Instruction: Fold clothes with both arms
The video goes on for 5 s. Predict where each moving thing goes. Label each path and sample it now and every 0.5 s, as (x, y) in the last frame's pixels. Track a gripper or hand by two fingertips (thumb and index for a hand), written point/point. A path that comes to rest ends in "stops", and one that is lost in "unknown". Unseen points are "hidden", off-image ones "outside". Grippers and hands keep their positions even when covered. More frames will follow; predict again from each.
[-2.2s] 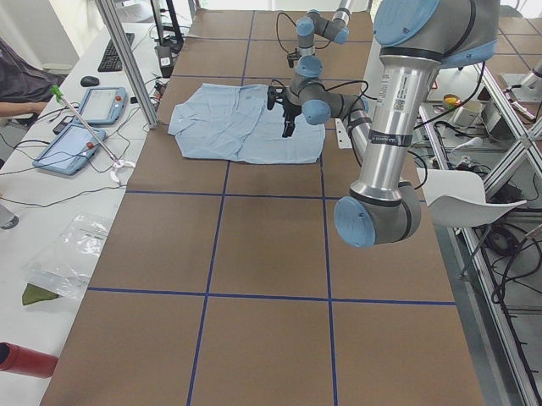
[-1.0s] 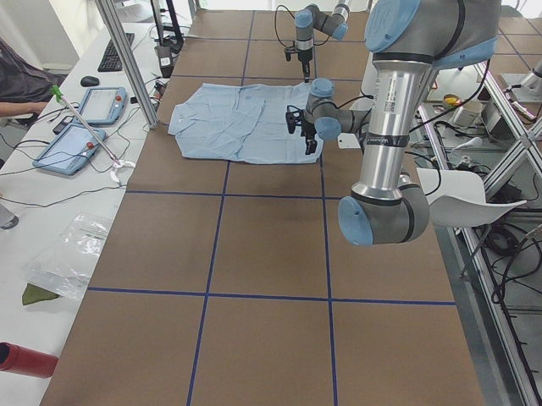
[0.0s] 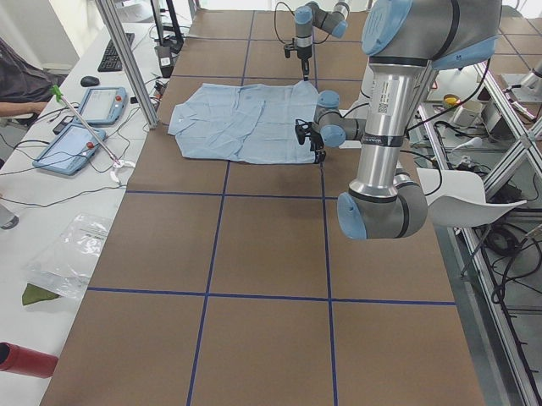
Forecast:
light blue shirt: (248, 124) (248, 124) (247, 123) (246, 122) (243, 120) (245, 116) (250, 113) (245, 116) (240, 120) (235, 122) (231, 122)
robot's left gripper: (316, 163)/(312, 151) (314, 162)/(312, 155) (313, 155)/(313, 155) (313, 146)/(313, 146) (305, 142)/(305, 142) (311, 131)/(311, 131) (318, 121)/(318, 121) (319, 120)/(319, 120) (294, 129)/(294, 129) (268, 133)/(268, 133) (246, 127)/(246, 127)
robot's right gripper: (306, 80)/(306, 80) (306, 80)/(306, 80) (306, 80)/(306, 80) (304, 78)/(304, 78) (297, 70)/(297, 70) (299, 60)/(299, 60) (310, 50)/(310, 50) (305, 50)/(305, 50) (284, 52)/(284, 52) (263, 52)/(263, 52) (243, 52)/(243, 52)

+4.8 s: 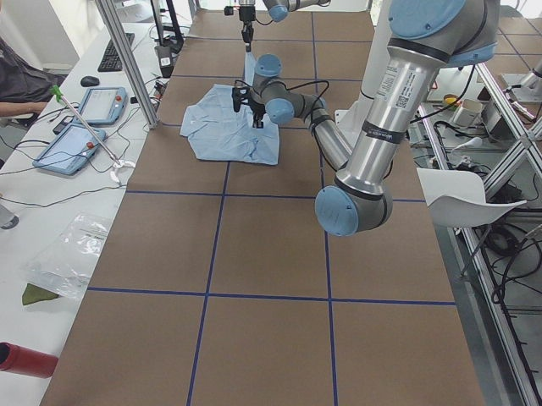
robot's left gripper: (255, 127)/(255, 127) (230, 132)/(230, 132) (213, 139)/(213, 139) (205, 147)/(205, 147) (201, 153)/(201, 153) (200, 153)/(200, 152) (200, 159)/(199, 145) (201, 158)/(199, 139) stops
robot's right gripper: (249, 52)/(249, 52) (234, 53)/(234, 53) (223, 58)/(223, 58) (219, 64)/(219, 64) (219, 67)/(219, 67) (217, 71)/(217, 71) (217, 73)/(221, 69) (236, 79)/(240, 72) (249, 84)/(252, 77) (252, 88)/(254, 82) (254, 87)/(255, 84)

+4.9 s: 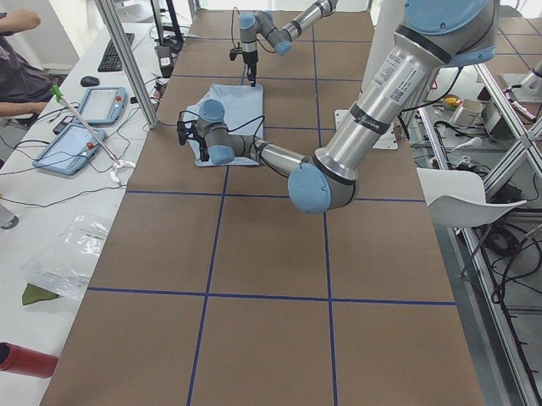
light blue shirt: (227, 124) (227, 124) (227, 123) (228, 123) (229, 122) (229, 122) (229, 122) (229, 122) (239, 115) (254, 108) (272, 101)
hand on the right: outside outside (17, 101)/(14, 107) (18, 100)/(19, 106) (20, 99)/(25, 105) stops
robot's right gripper: (253, 87)/(255, 84) (254, 85)/(254, 85) (259, 81)/(259, 81) (265, 79)/(265, 79) (264, 83)/(265, 80) (264, 87)/(266, 80) (264, 90)/(264, 84) (263, 86)/(263, 86) (270, 79)/(270, 79) (292, 66)/(292, 66) (321, 58)/(321, 58)

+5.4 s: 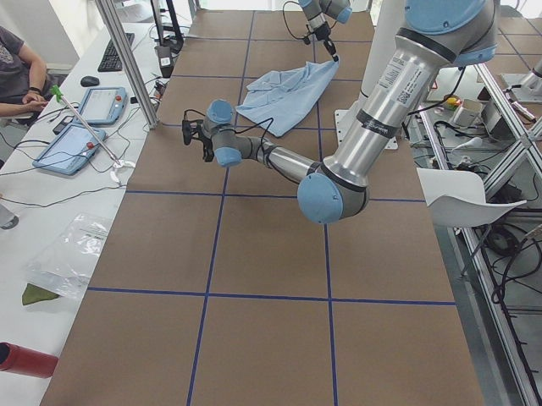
robot's left gripper: (205, 158)/(203, 138) (206, 159)/(204, 138) (220, 150)/(217, 130) (254, 132)/(246, 115) (276, 129)/(266, 113) (279, 134)/(269, 120) (279, 136)/(269, 122) (280, 138)/(269, 125) stops
robot's right gripper: (337, 61)/(337, 61) (331, 60)/(329, 59) (299, 50)/(296, 49) (285, 48)/(283, 45) (282, 51)/(280, 47) stops

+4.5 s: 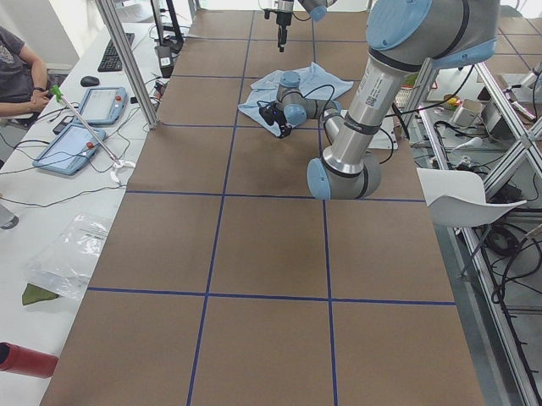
light blue shirt: (293, 96) (293, 96) (293, 96) (291, 97) (288, 100) (283, 103) (271, 108) (260, 113) (256, 115) (253, 115) (251, 116)
robot's left gripper: (281, 138)/(272, 126) (281, 137)/(273, 127) (279, 130)/(278, 129) (278, 130)/(278, 129) (263, 128)/(262, 128) (236, 131)/(236, 130) (207, 130)/(207, 129) (195, 123)/(195, 122) (192, 124)/(192, 123) (194, 129)/(190, 117) (200, 133)/(194, 115)
robot's right gripper: (282, 52)/(280, 48) (282, 52)/(280, 48) (282, 52)/(280, 48) (282, 52)/(280, 47) (280, 50)/(279, 46) (280, 50)/(278, 46) (279, 48)/(277, 44) (276, 45)/(275, 41) (275, 44)/(274, 40) (274, 44)/(273, 40) (275, 51)/(273, 47)

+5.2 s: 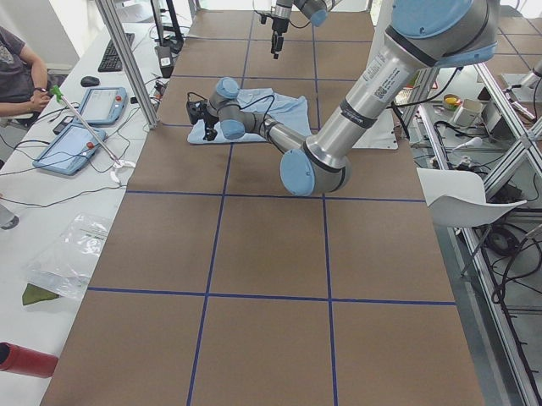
robot's left gripper: (205, 139)/(200, 120) (223, 151)/(218, 132) (233, 147)/(228, 127) (234, 145)/(228, 126) (234, 144)/(229, 125) (234, 144)/(229, 124) (235, 143)/(229, 123) (236, 140)/(231, 120) stops
robot's right gripper: (276, 59)/(273, 54) (281, 80)/(277, 70) (290, 97)/(284, 85) (293, 104)/(286, 92) (294, 106)/(286, 94) (295, 108)/(287, 95) (295, 107)/(287, 95) (289, 101)/(281, 88) (284, 85)/(277, 73) (276, 86)/(268, 74) (262, 106)/(254, 94)

